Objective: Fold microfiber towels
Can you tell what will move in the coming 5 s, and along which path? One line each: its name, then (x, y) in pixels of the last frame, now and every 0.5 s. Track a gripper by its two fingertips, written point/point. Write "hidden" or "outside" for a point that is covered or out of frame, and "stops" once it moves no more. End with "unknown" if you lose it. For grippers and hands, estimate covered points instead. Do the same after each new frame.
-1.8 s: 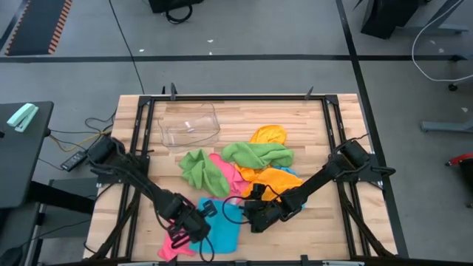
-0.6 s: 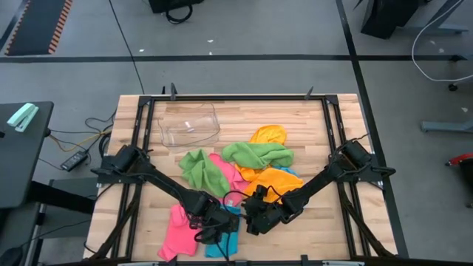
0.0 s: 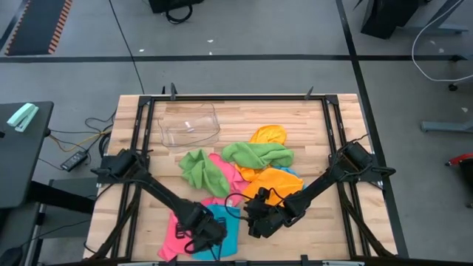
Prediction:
blue microfiber towel with white tag: (216, 232) (215, 232) (215, 231) (214, 231) (214, 230) (214, 230) (214, 230) (224, 224) (236, 215) stops
robot's left gripper: (205, 234)/(203, 234) (201, 233)/(195, 236) (200, 227)/(195, 234) (200, 222)/(195, 230) (199, 223)/(195, 230) (199, 224)/(195, 230) (201, 222)/(198, 227) (206, 221)/(204, 225) (236, 221)/(233, 224) (230, 213)/(229, 216) (231, 207)/(228, 213)
robot's right gripper: (242, 217)/(246, 203) (241, 220)/(243, 206) (241, 222)/(242, 207) (240, 221)/(240, 206) (238, 214)/(241, 200) (235, 222)/(238, 209) (235, 214)/(236, 213) (242, 208)/(242, 208) (252, 190)/(252, 190) stops

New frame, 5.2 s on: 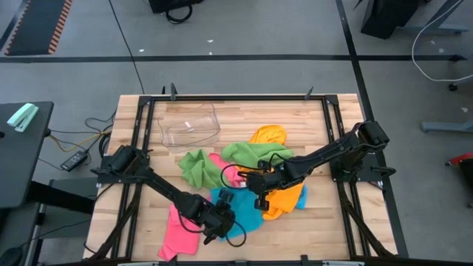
robot's left gripper: (231, 210)/(229, 216) (232, 213)/(230, 221) (232, 221)/(231, 228) (235, 224)/(234, 231) (238, 228)/(237, 234) (224, 217)/(223, 221) (224, 209)/(223, 213) stops
robot's right gripper: (251, 189)/(251, 189) (251, 192)/(251, 192) (250, 191)/(250, 191) (250, 192)/(250, 191) (249, 192)/(249, 191) (245, 193)/(246, 193) (242, 195)/(242, 195) (232, 199)/(233, 199) (224, 195)/(225, 194) (218, 193)/(219, 193) (219, 195)/(219, 195)

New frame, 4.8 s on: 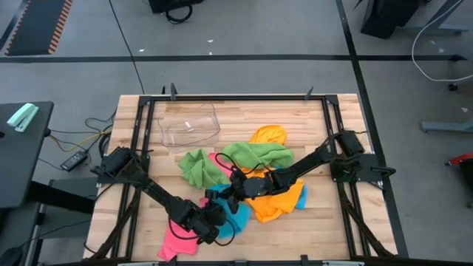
robot's left gripper: (224, 209)/(224, 212) (220, 216)/(219, 219) (223, 228)/(223, 231) (223, 226)/(222, 228) (223, 226)/(223, 227) stops
robot's right gripper: (217, 193)/(217, 193) (218, 195)/(218, 195) (218, 196)/(218, 195) (214, 194)/(214, 194) (216, 195)/(219, 190) (213, 201)/(217, 192) (216, 198)/(219, 188) (242, 216)/(243, 204) (253, 216)/(250, 205) (253, 217)/(248, 206) (251, 216)/(247, 208)

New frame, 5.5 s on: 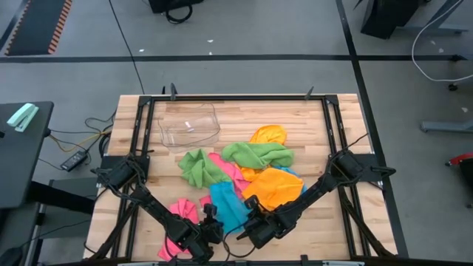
robot's left gripper: (223, 223)/(223, 224) (222, 225)/(222, 226) (221, 228)/(221, 230) (225, 227)/(225, 228) (217, 237)/(216, 238) (222, 230)/(222, 231) stops
robot's right gripper: (248, 216)/(248, 216) (241, 223)/(241, 223) (239, 225)/(239, 225) (240, 225)/(239, 225) (240, 225)/(240, 225) (239, 225)/(239, 225) (234, 230)/(232, 223) (227, 235)/(226, 225) (233, 230)/(231, 221) (233, 228)/(232, 219) (223, 230)/(222, 220)

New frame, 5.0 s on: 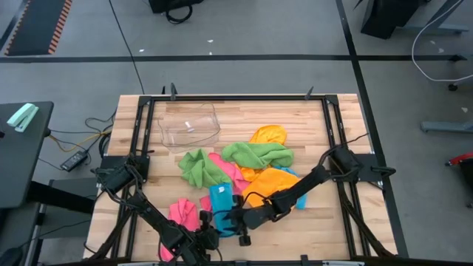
robot's left gripper: (221, 231)/(221, 232) (221, 231)/(221, 233) (220, 232)/(220, 233) (221, 232)/(221, 232) (222, 232)/(222, 233) (219, 237)/(219, 238) (220, 235)/(220, 236) (226, 229)/(226, 230) (223, 232)/(223, 235) (221, 236)/(221, 238) (223, 207)/(223, 208)
robot's right gripper: (223, 230)/(222, 220) (223, 216)/(223, 206) (230, 211)/(230, 202) (226, 231)/(225, 222) (228, 234)/(227, 225) (221, 220)/(220, 211) (221, 218)/(219, 209) (224, 207)/(222, 199) (230, 226)/(227, 217) (230, 240)/(227, 231) (234, 238)/(232, 229)

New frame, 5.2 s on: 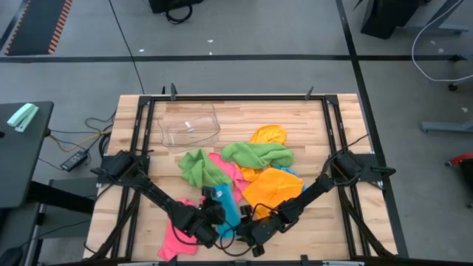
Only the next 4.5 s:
blue microfiber towel with white tag: (225, 211) (225, 211) (225, 211) (225, 211) (225, 211) (225, 211) (225, 211) (225, 211) (223, 228) (222, 228)
robot's left gripper: (221, 202)/(221, 203) (221, 203)/(221, 204) (224, 200)/(224, 201) (224, 206)/(224, 207) (226, 228)/(223, 236) (226, 233)/(221, 243) (226, 233)/(221, 241) (223, 234)/(223, 235) (217, 252)/(216, 253) (216, 252)/(215, 253)
robot's right gripper: (236, 239)/(234, 230) (246, 236)/(243, 227) (246, 239)/(243, 229) (245, 238)/(242, 228) (242, 231)/(240, 222) (242, 232)/(240, 222) (242, 232)/(240, 222) (240, 231)/(238, 222) (239, 233)/(237, 223) (225, 228)/(223, 218)

